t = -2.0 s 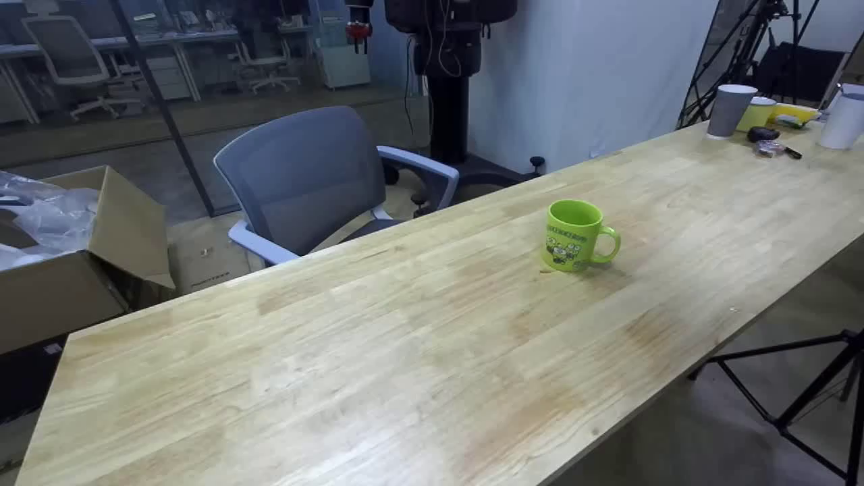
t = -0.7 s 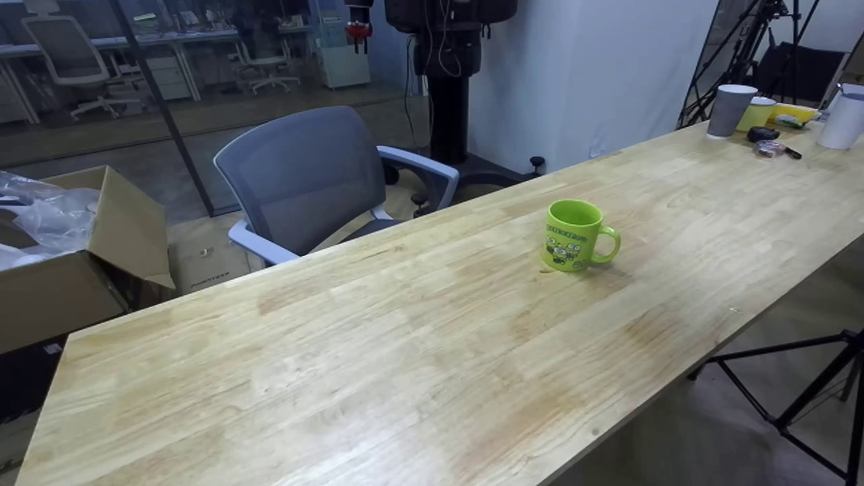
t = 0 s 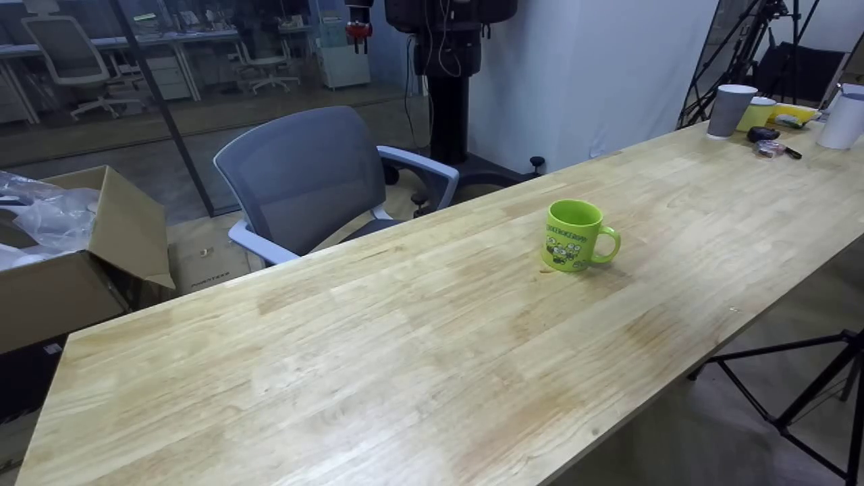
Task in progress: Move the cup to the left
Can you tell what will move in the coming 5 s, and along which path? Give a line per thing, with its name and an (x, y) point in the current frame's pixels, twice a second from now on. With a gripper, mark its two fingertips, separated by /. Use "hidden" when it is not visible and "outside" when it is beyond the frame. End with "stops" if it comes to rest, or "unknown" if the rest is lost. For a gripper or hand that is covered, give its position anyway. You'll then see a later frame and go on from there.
gripper: outside outside (753, 81)/(735, 102) (687, 119)/(662, 138) (640, 135)/(615, 154) (613, 163)/(590, 184) (602, 179)/(580, 201) (596, 194)/(574, 217) (594, 217)/(575, 242) stops

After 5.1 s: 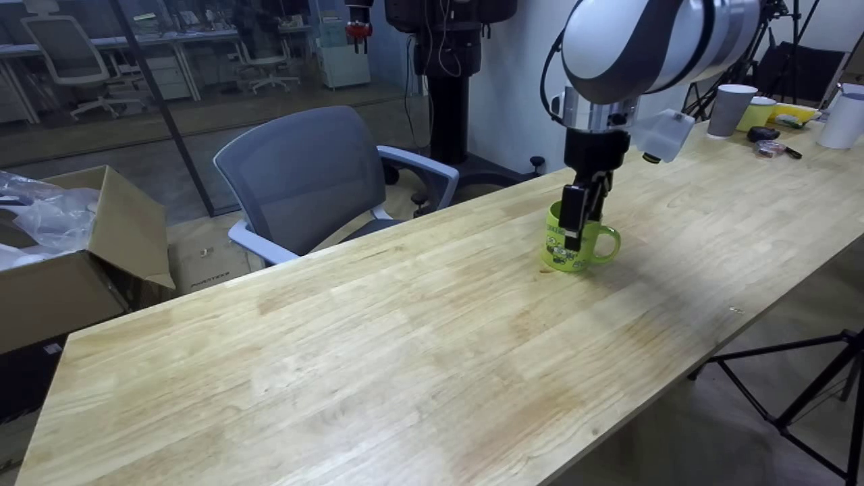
green mug: (578, 236) (578, 236) (578, 236) (583, 232) (590, 231) (593, 222) (582, 224) (557, 238) (534, 252) (518, 264) (506, 279)
gripper: (592, 224)/(574, 249) (575, 215)/(558, 238) (572, 222)/(564, 233) (574, 225)/(572, 227) (582, 223)/(580, 225) (584, 209)/(581, 210) (571, 211)/(569, 213) (542, 227)/(540, 229) (521, 240)/(519, 243) (504, 255)/(502, 258) (491, 272)/(489, 276)

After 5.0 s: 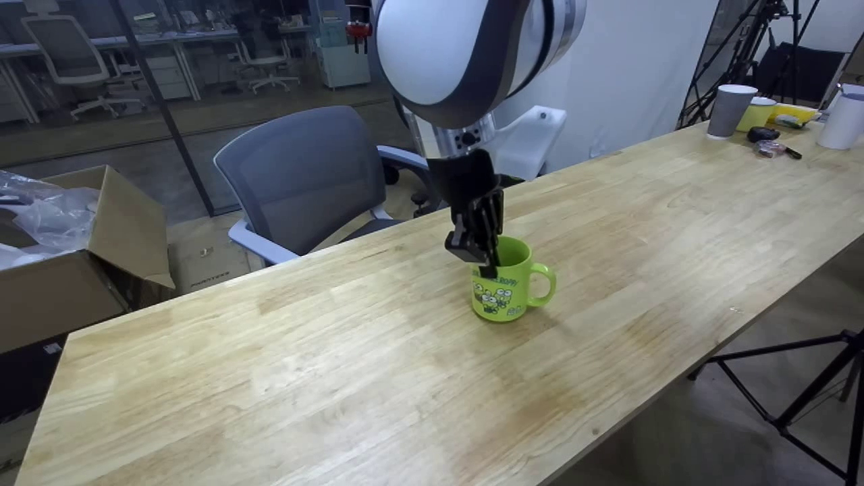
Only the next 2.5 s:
gripper: (491, 272)/(489, 276) (488, 274)/(485, 279) (494, 255)/(480, 282) (490, 195)/(463, 232) (489, 153)/(459, 187) (489, 159)/(460, 194)

